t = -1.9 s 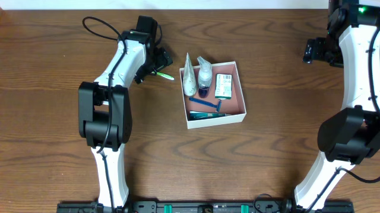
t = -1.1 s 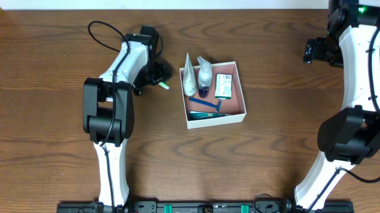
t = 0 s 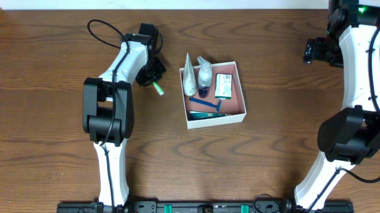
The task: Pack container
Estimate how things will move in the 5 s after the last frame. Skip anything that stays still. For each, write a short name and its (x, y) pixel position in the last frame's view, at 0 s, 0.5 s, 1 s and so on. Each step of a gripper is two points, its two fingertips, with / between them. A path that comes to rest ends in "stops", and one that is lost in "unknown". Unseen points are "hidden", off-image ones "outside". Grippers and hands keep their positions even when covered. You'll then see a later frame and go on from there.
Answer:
green and white toothbrush: (147, 75) (148, 72) (149, 66) (161, 49) (208, 69) (218, 79) (217, 91) (214, 102) (213, 106) stops
robot's left gripper: (152, 82)/(154, 81) (152, 85)/(153, 84) (147, 73)/(148, 73) (161, 61)/(163, 61) (204, 82)/(206, 83) (209, 87)/(211, 88) (206, 95)/(207, 97) (198, 90)/(204, 110) (198, 86)/(207, 113) (198, 84)/(211, 117) (189, 92)/(210, 121)

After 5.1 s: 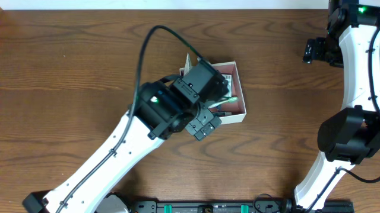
robot's left gripper: (184, 93)/(207, 121) (135, 101)/(170, 125) (77, 108)/(124, 119) (95, 103)/(135, 111) (103, 110)/(138, 115) (108, 118)/(140, 121) stops
robot's right gripper: (312, 62)/(346, 67) (312, 62)/(346, 67) (312, 62)/(346, 67) (312, 62)/(346, 67) (312, 62)/(346, 67) (312, 62)/(346, 67) (312, 62)/(346, 67) (312, 62)/(346, 67) (307, 50)/(345, 55) (318, 19)/(370, 25) (287, 73)/(327, 70)

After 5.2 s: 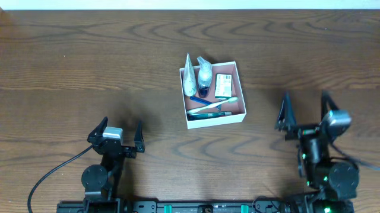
robot's right gripper: (283, 97)/(320, 93) (272, 113)/(304, 109) (269, 118)/(300, 115) (267, 121)/(299, 117) stops

